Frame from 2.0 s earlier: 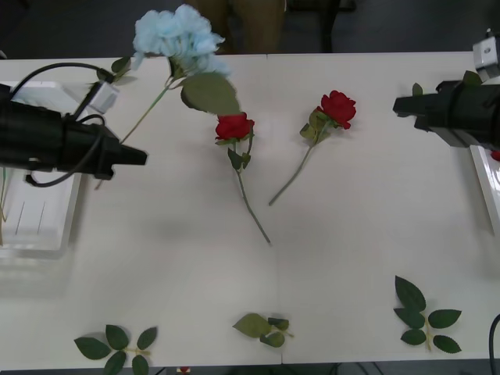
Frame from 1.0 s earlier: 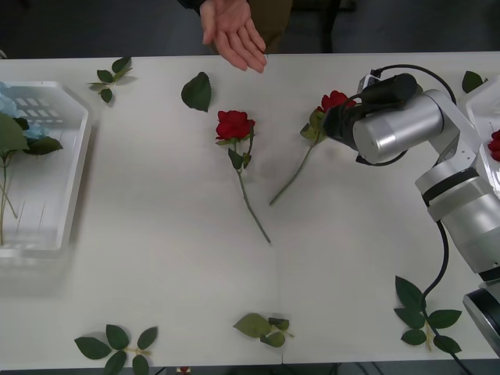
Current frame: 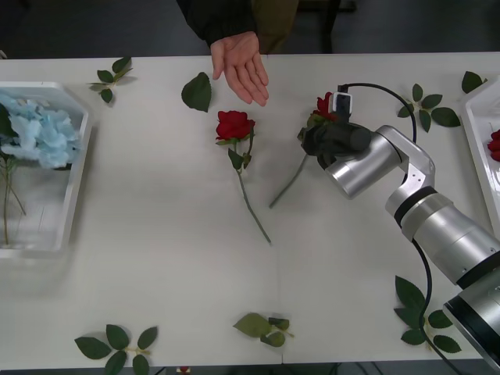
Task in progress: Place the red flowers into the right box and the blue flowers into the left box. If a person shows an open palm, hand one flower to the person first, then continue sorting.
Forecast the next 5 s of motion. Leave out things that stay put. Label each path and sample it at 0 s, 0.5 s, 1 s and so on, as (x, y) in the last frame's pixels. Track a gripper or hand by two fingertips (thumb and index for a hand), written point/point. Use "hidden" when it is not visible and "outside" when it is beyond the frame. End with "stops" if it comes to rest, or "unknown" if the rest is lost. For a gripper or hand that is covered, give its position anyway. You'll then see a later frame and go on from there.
red rose: (315, 141) (325, 145) (324, 144) (320, 103) (316, 63) (290, 19) (282, 16) (289, 16) (284, 16) (270, 12) hidden
hand on the left: (216, 78)/(249, 102) (218, 81)/(252, 104) (215, 82)/(250, 104) (214, 82)/(249, 104) (214, 83)/(248, 104) (221, 78)/(243, 100) (274, 48)/(242, 77) (291, 52)/(284, 74) (285, 53)/(280, 77) (274, 9)/(268, 24) outside
robot's left gripper: outside (7, 231)/outside outside (72, 177)/(36, 159) (142, 179)/(99, 167) (151, 176)/(109, 165) (179, 133)/(139, 126) (181, 132)/(141, 125) (181, 132)/(141, 125) (180, 137)/(141, 130) (208, 168)/(167, 156)
robot's right gripper: (305, 135)/(332, 138) (319, 139)/(330, 139) (321, 136)/(322, 136) (316, 114)/(316, 114) (325, 42)/(326, 42) outside outside outside outside (309, 5)/(358, 15) (341, 117)/(375, 110)

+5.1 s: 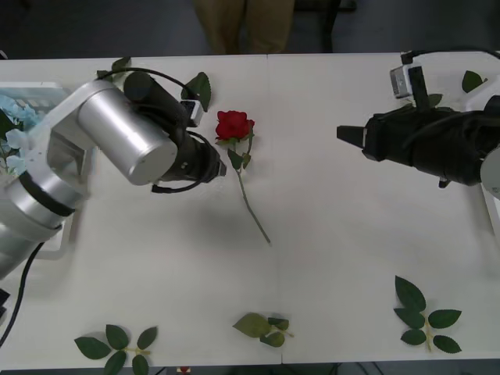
red rose: (240, 164) (240, 164) (240, 164) (238, 165) (197, 170) (161, 134) (186, 88) (241, 74) (287, 72) stops
hand on the right: outside (342, 0)/(320, 8) (357, 41)/(326, 63) (342, 73)/(306, 102) (339, 77)/(305, 104) (330, 85)/(298, 111) (321, 94)/(291, 118) (316, 97)/(289, 122) (314, 96)/(289, 124) (312, 95)/(282, 122) (315, 92)/(283, 118)
robot's left gripper: (222, 170)/(180, 166) (253, 169)/(212, 167) (250, 181)/(213, 175) (238, 175)/(227, 174) (210, 181)/(209, 181) (126, 170)/(126, 170) (180, 103)/(180, 102) (275, 96)/(275, 96) (298, 94)/(298, 94) stops
robot's right gripper: (340, 129)/(372, 118) (348, 167)/(367, 144) (347, 164)/(366, 141) (347, 161)/(367, 139) (347, 159)/(367, 137) (345, 148)/(359, 133) (361, 134)/(368, 131) (319, 116)/(336, 114) (307, 168)/(327, 154) (272, 170)/(295, 156) (267, 147)/(275, 144)

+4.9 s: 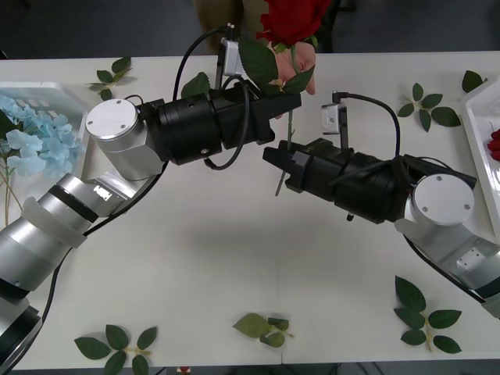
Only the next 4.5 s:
red rose: (288, 73) (287, 72) (322, 41) (325, 24) (314, 17) (305, 11) (305, 9) hidden hidden hidden
hand on the right: (312, 94)/(279, 118) (328, 87)/(301, 120) (323, 90)/(293, 112) outside outside outside outside outside outside outside
robot's left gripper: (299, 95)/(299, 95) (302, 97)/(297, 93) (312, 104)/(288, 86) (253, 150)/(249, 115) (185, 183)/(187, 144) (183, 193)/(182, 156) stops
robot's right gripper: (265, 150)/(277, 145) (272, 143)/(272, 143) (309, 110)/(309, 109) (315, 55)/(316, 55) (291, 19)/(292, 19) (292, 14)/(293, 14) (275, 17)/(306, 22) (327, 50)/(354, 63) (344, 140)/(357, 124) (313, 161)/(322, 130)

